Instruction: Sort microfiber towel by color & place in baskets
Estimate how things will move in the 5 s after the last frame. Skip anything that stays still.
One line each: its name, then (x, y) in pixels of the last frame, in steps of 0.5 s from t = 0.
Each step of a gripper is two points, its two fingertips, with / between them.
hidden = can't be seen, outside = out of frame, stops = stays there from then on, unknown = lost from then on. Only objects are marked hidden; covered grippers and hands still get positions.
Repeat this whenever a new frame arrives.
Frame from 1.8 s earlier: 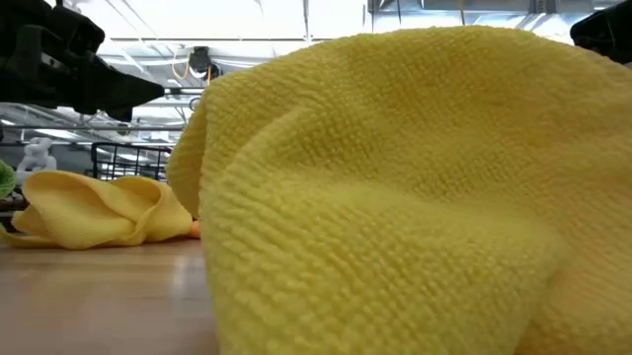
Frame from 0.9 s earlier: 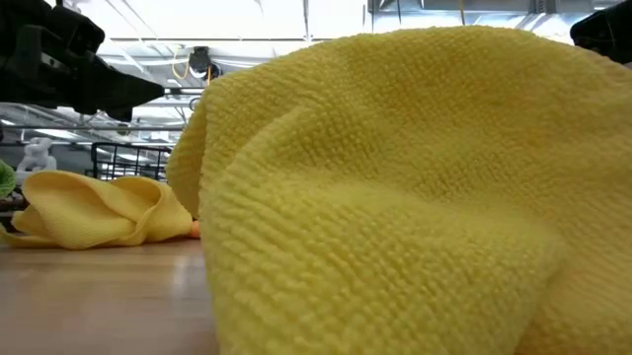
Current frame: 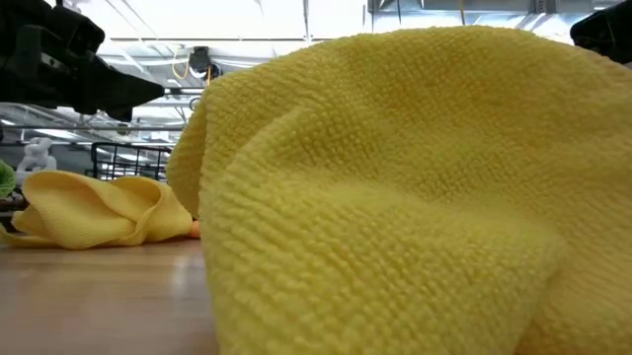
robot's left gripper: (161, 95)/(160, 94) (162, 95)/(160, 94) (162, 93)/(160, 92) (158, 32)/(157, 32) outside (202, 19)/(201, 13) (214, 56)/(212, 49) (218, 52)/(216, 46) (213, 62)/(213, 56) (167, 117)/(161, 100) (140, 173)/(123, 160)
robot's right gripper: (507, 100)/(507, 100) (507, 100)/(507, 100) (507, 99)/(507, 99) (506, 98)/(506, 98) (506, 98)/(506, 98) (495, 86)/(495, 86) (495, 45)/(495, 45) outside (414, 43)/(414, 43) (409, 133)/(409, 133) (383, 123)/(383, 123)

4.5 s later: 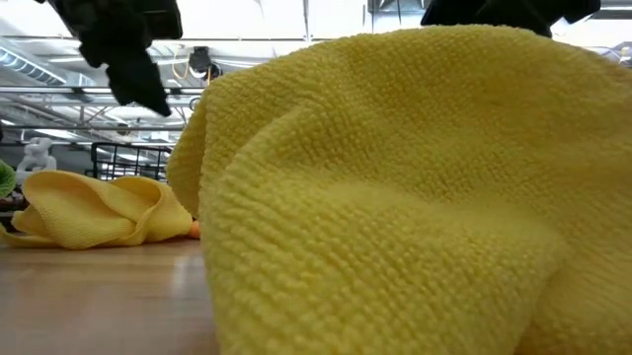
yellow microfiber towel: (102, 210) (102, 210) (102, 211) (105, 217) (115, 219) (187, 149) (246, 95) (249, 96) (261, 86) hidden hidden
robot's left gripper: (167, 117)/(161, 100) (140, 173)/(123, 160) (136, 191)/(117, 191) (110, 230)/(85, 238) (121, 235)/(120, 235) (217, 102)/(216, 101) (258, 70)/(257, 70) (255, 74)/(254, 74) (271, 56)/(270, 56) (290, 67)/(287, 68) (293, 67)/(289, 65)
robot's right gripper: (409, 133)/(409, 133) (383, 123)/(383, 123) (386, 121)/(386, 121) (388, 121)/(388, 121) (388, 112)/(388, 112) (322, 78)/(321, 84) (305, 53)/(306, 91) (330, 69)/(340, 94) (290, 47)/(296, 91) (287, 61)/(289, 81) (293, 82)/(293, 85)

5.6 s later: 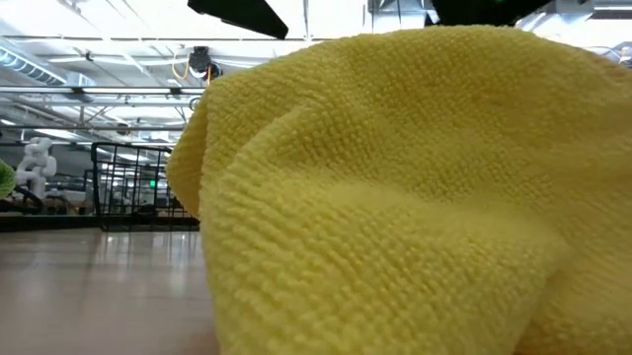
yellow microfiber towel: (415, 197) (415, 197) (415, 197) (415, 197) (415, 197) (415, 197) (415, 197) (438, 229) (450, 236) (444, 223) (429, 211)
robot's left gripper: (288, 36)/(290, 36) (307, 70)/(310, 72) (309, 78)/(312, 78) (309, 80)/(311, 77) (310, 79)/(310, 76) (312, 86)/(308, 71) (320, 122)/(290, 94) (377, 160)/(354, 143) (381, 246)/(381, 248) (382, 187)/(382, 188) (383, 184)/(384, 186)
robot's right gripper: (392, 87)/(392, 87) (431, 127)/(432, 127) (426, 148)/(427, 148) (430, 195)/(432, 194) (426, 170)/(435, 166) (449, 152)/(458, 153) (458, 103)/(458, 112) (488, 134)/(477, 136) (471, 131)/(460, 133) (439, 197)/(425, 197) (393, 253)/(391, 248)

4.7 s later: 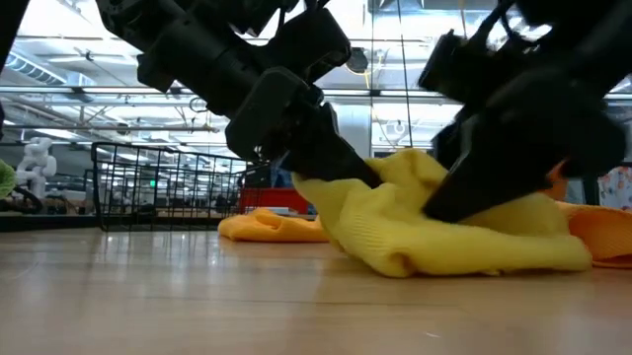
yellow microfiber towel: (440, 219) (421, 205) (420, 141) (451, 86) (487, 134) (492, 155) (497, 176) (496, 177) (496, 184) stops
robot's left gripper: (383, 186)/(383, 187) (378, 161)/(382, 162) (335, 83)/(341, 70) (332, 73)/(335, 65) (324, 89)/(324, 87) (329, 95)/(332, 93) (329, 96)/(332, 94) (332, 91)/(337, 88) (331, 91)/(335, 88) (330, 92)/(333, 90) (327, 99)/(331, 96)
robot's right gripper: (411, 251)/(402, 238) (392, 225)/(392, 224) (408, 154)/(407, 154) (444, 87)/(444, 86) (485, 142)/(485, 142) (488, 171)/(489, 171) (501, 196)/(503, 193) (495, 181)/(505, 171) (489, 158)/(497, 152) (492, 181)/(493, 180) (478, 131)/(481, 130)

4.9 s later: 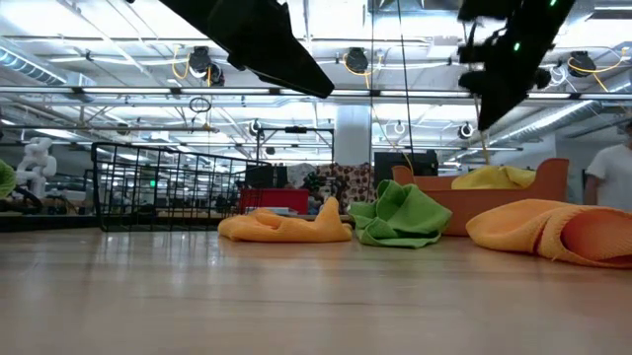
orange microfiber towel: (285, 226) (285, 226) (285, 226) (301, 226) (314, 179) (318, 138) (309, 106) (303, 86) (297, 76) (295, 61) (300, 47)
green microfiber towel: (399, 216) (399, 216) (399, 216) (403, 216) (409, 217) stops
robot's left gripper: (330, 93)/(333, 91) (315, 152)/(322, 155) (310, 204)/(320, 212) (311, 256)/(320, 261) (326, 193)/(328, 193) (338, 81)/(339, 80) (328, 62)/(328, 61) (320, 18)/(320, 17) (317, 33)/(317, 32) (322, 47)/(322, 46) (334, 48)/(334, 47)
robot's right gripper: (476, 138)/(478, 137) (486, 126)/(490, 130) (486, 104)/(477, 111) (490, 146)/(476, 144) (451, 108)/(442, 109) (356, 48)/(359, 54) (366, 112)/(371, 109) (359, 116)/(364, 122) (355, 105)/(354, 106) (344, 45)/(342, 53) (349, 37)/(353, 35)

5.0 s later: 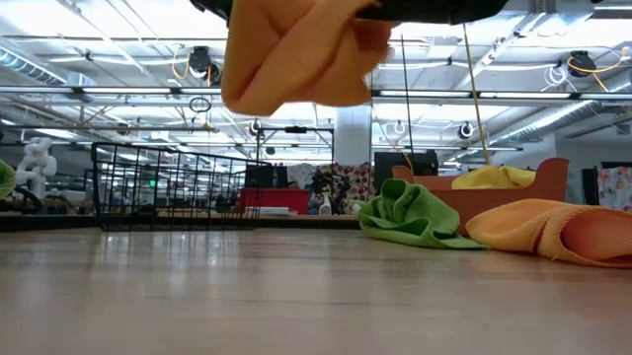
orange microfiber towel: (300, 47) (312, 47) (312, 51) (348, 37) (387, 2) hidden hidden hidden hidden hidden hidden
robot's left gripper: (334, 48)/(334, 47) (346, 35)/(346, 34) (341, 34)/(338, 24) (324, 44)/(321, 27) (297, 52)/(292, 34) (302, 51)/(298, 32) (310, 45)/(304, 32) (327, 45)/(329, 32) (364, 51)/(363, 37) (376, 52)/(377, 42) (371, 64)/(373, 51)
robot's right gripper: (349, 37)/(353, 35) (340, 58)/(344, 61) (339, 60)/(339, 60) (368, 29)/(368, 29) outside outside outside outside outside outside outside

